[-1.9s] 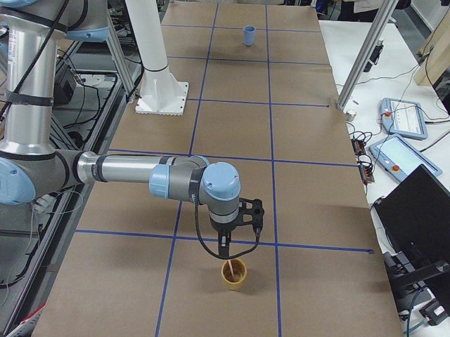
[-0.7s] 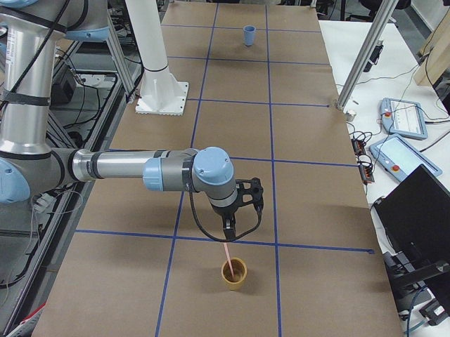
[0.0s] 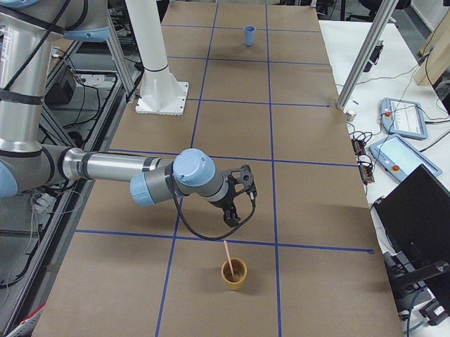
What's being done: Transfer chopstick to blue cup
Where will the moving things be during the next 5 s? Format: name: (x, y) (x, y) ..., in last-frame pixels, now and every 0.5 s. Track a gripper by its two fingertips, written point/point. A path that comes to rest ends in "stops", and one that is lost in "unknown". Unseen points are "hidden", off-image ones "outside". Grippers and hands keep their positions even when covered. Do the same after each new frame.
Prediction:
blue cup: (249, 36) (249, 36) (249, 36) (249, 36) (249, 36) (251, 37) (255, 42) (253, 59) (249, 81) (244, 90) (240, 93)
left gripper: (233, 227)/(235, 223) (234, 208)/(235, 204) (235, 189)/(235, 186) (236, 184)/(236, 181) (237, 183)/(237, 180) (238, 183)/(237, 180) (238, 183)/(237, 180) (239, 183)/(238, 180) stops
right gripper: outside outside (252, 15)/(252, 12) (251, 23)/(252, 20) (251, 29)/(252, 27) (253, 31)/(253, 29) (255, 35)/(255, 32) (253, 51)/(253, 49) (249, 73)/(249, 71) (244, 83)/(244, 80) (243, 79)/(244, 76)

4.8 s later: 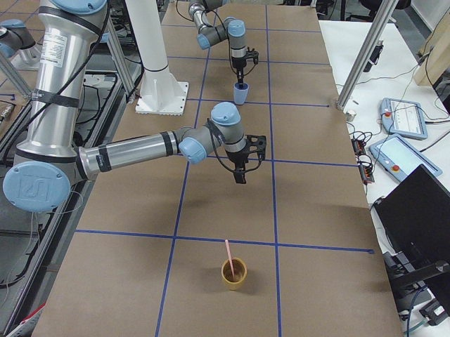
left gripper: (241, 184)/(240, 180) (243, 186)/(243, 182) (246, 188)/(245, 185) (246, 197)/(246, 193) (242, 226)/(241, 221) (236, 241)/(235, 236) (228, 248)/(228, 243) (221, 253)/(222, 249) (224, 252)/(224, 249) stops
right gripper: (240, 86)/(240, 84) (248, 66)/(250, 62) (256, 46)/(260, 41) (262, 31)/(268, 25) outside outside outside outside outside outside outside

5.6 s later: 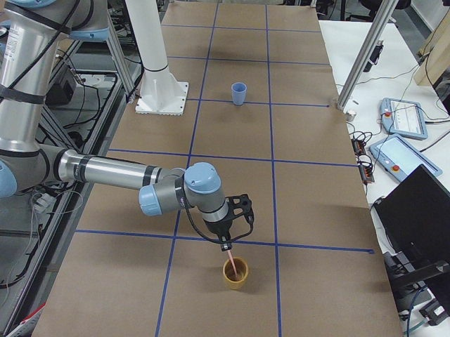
pink chopstick: (232, 262) (234, 262) (238, 261) (244, 257) (249, 253) (261, 198) (276, 134) (267, 110) (257, 87) (247, 64) (241, 68)
left gripper: (226, 251)/(226, 249) (228, 253)/(228, 251) (231, 252)/(231, 249) (237, 244)/(237, 242) (243, 238)/(243, 236) (257, 184)/(258, 182) (273, 122)/(275, 121) (265, 98)/(267, 97) (254, 76)/(256, 75) (244, 54)/(246, 53) (239, 57)/(241, 56)

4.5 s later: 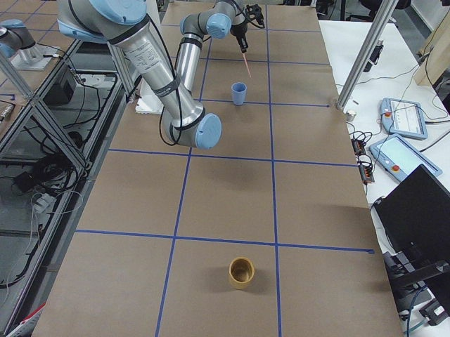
pink chopstick: (246, 62) (241, 68) (236, 74) (234, 78) (234, 83) (234, 87) stops
left gripper: (243, 52)/(245, 51) (238, 57)/(241, 56) (234, 62)/(236, 61) (247, 79)/(250, 77) (264, 99)/(268, 96) (281, 118)/(287, 114) (275, 169)/(281, 166) (254, 208)/(259, 204) (229, 236)/(231, 232) (216, 252)/(217, 247) (215, 253)/(216, 248)

